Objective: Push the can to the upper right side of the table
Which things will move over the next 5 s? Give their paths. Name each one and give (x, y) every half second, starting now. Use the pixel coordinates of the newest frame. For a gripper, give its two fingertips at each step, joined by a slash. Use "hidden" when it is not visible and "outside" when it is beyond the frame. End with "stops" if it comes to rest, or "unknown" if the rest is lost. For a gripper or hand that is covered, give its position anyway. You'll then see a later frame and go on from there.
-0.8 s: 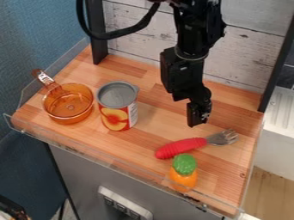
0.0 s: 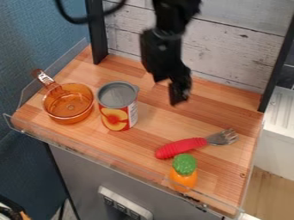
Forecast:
peach can: (118, 106) (118, 106) (118, 106) (118, 106) (118, 106) (136, 105) (160, 104) (187, 103) (218, 109) (222, 111) (224, 112)
black robot gripper: (179, 104)/(176, 101) (129, 94)/(126, 91) (83, 94)/(81, 90) (77, 114)/(75, 110) (87, 120)/(85, 116) (112, 120)/(110, 116) (140, 121)/(138, 117) (169, 121)/(167, 117) (198, 125)/(196, 121) (196, 115)/(193, 111) (194, 108)/(191, 105)

